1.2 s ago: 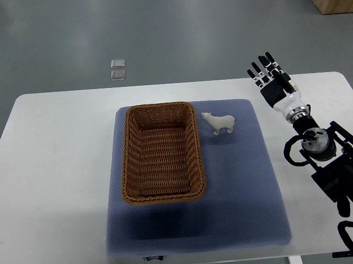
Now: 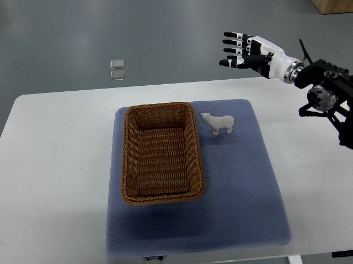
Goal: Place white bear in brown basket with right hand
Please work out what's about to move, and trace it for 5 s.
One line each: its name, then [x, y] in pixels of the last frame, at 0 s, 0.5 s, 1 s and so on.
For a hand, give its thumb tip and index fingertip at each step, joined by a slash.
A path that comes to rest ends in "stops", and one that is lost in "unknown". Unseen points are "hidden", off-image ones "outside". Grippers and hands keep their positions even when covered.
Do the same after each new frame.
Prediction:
white toy bear: [219, 123] [219, 123] [219, 123] [219, 123] [219, 123] [222, 119] [225, 102] [191, 99] [157, 95] [148, 130] [151, 141]
black and white robot hand: [221, 63]/[224, 34] [232, 88]/[216, 56] [222, 111]/[210, 80] [219, 121]/[207, 93] [217, 130]/[207, 104] [218, 127]/[213, 109] [218, 109]/[218, 92] [186, 106]/[182, 87] [154, 104]/[146, 83] [144, 138]/[137, 119] [148, 149]/[141, 131]

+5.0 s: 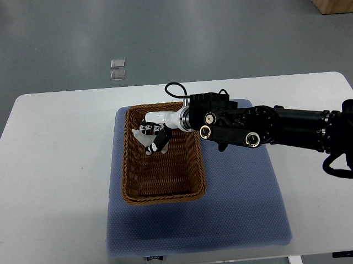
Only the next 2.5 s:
black and white robot hand: [148, 150]/[141, 131] [151, 130]/[141, 104] [154, 109]/[141, 78] [192, 90]/[179, 63] [229, 70]/[218, 49] [251, 58]/[240, 41]

